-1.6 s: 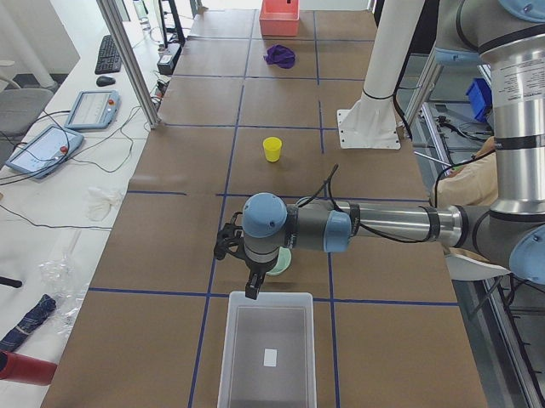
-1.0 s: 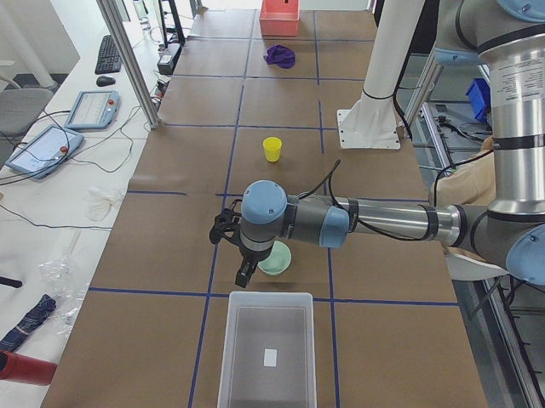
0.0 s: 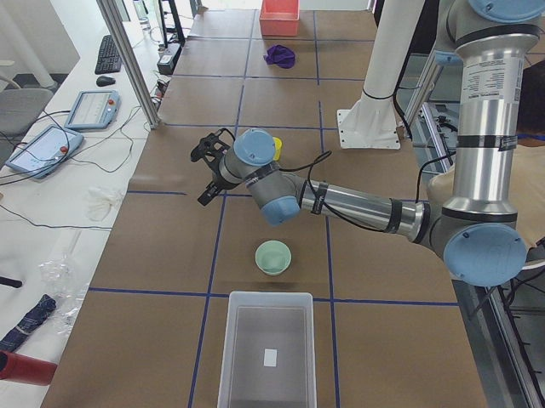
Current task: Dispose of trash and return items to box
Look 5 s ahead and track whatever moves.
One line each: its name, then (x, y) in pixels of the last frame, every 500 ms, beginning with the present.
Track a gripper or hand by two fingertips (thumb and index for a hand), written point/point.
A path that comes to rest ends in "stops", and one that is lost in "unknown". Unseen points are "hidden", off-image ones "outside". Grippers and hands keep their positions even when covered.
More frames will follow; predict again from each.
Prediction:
yellow cup: (272, 149) (272, 149) (272, 149) (271, 147) (269, 143) (258, 171) (241, 219) (231, 262) (256, 283) (280, 304) (288, 315)
human hand: outside outside (506, 130)/(503, 126) (505, 129)/(501, 124) (504, 128)/(497, 121) outside outside outside outside (494, 133)/(485, 127) (493, 134)/(485, 127)
robot's left gripper: (204, 200)/(223, 180) (229, 172)/(241, 152) (263, 157)/(264, 140) (277, 161)/(275, 147) (276, 153)/(275, 151) (253, 147)/(253, 147) (231, 182)/(232, 182) (219, 274)/(220, 274) (238, 321)/(239, 321) (276, 318)/(277, 318) (285, 321)/(290, 316)
robot's right gripper: (277, 3)/outside (275, 3)/outside (275, 3)/outside (275, 3)/outside (275, 3)/outside (272, 5)/outside (270, 14)/(267, 8) (270, 29)/(268, 22) (271, 33)/(268, 25) stops

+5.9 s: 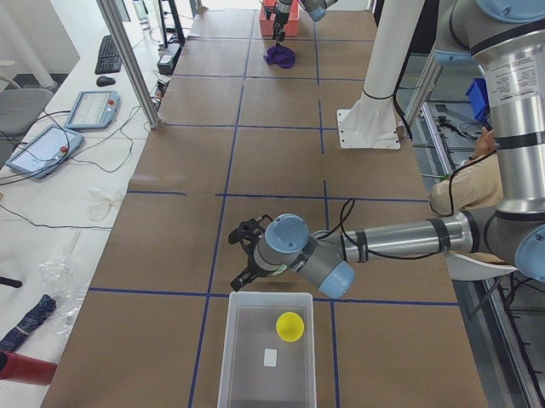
crumpled purple cloth: (280, 56) (280, 56) (280, 48) (281, 26) (281, 4) (280, 10) (280, 19) stops
robot's left gripper: (238, 285)/(262, 267) (224, 264)/(248, 247) (217, 254)/(238, 235) (216, 241)/(234, 219) (221, 225)/(236, 203) (221, 221)/(236, 200) (230, 228)/(242, 207) (251, 245)/(260, 225) (264, 253)/(272, 234) (268, 251)/(274, 236) (271, 245)/(271, 244)
robot's right gripper: (279, 50)/(275, 43) (278, 53)/(277, 52) (275, 43)/(274, 43) (272, 2)/(272, 2) outside outside outside outside stops

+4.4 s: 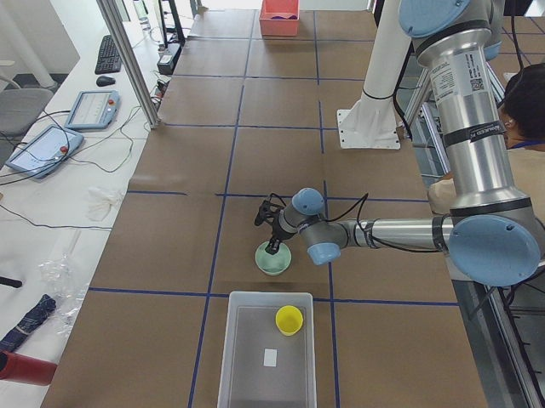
pale green bowl: (273, 258) (269, 254) (261, 258) (246, 275) (232, 291) (242, 314) (254, 333) (256, 335) stops
robot's left gripper: (267, 252)/(274, 235) (270, 246)/(271, 245) (271, 228)/(271, 227) (253, 225)/(254, 224) (240, 271)/(241, 271) (254, 306)/(254, 306) (264, 318)/(265, 318) (261, 318)/(266, 311) (259, 294)/(274, 273) (269, 275)/(285, 251) (272, 287)/(283, 259)

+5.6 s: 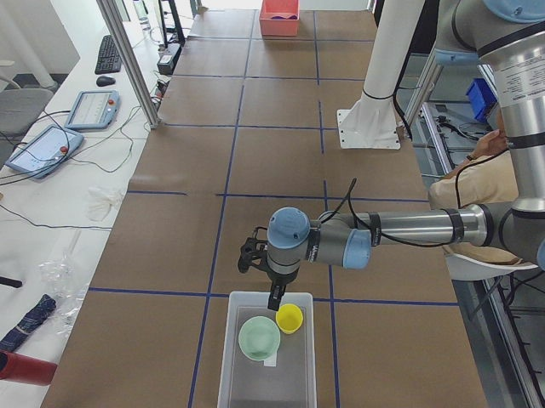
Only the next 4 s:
human hand: (503, 135)/(499, 130) (502, 136)/(498, 131) (502, 136)/(497, 131) (501, 137)/(496, 132) (502, 136)/(498, 130) (503, 134)/(500, 129) (502, 133)/(499, 128) (495, 135)/(494, 129) (490, 136)/(490, 129)
robot's left gripper: (274, 305)/(283, 276) (268, 310)/(276, 279) (258, 302)/(265, 270) (255, 304)/(262, 272) (262, 309)/(268, 276) stops

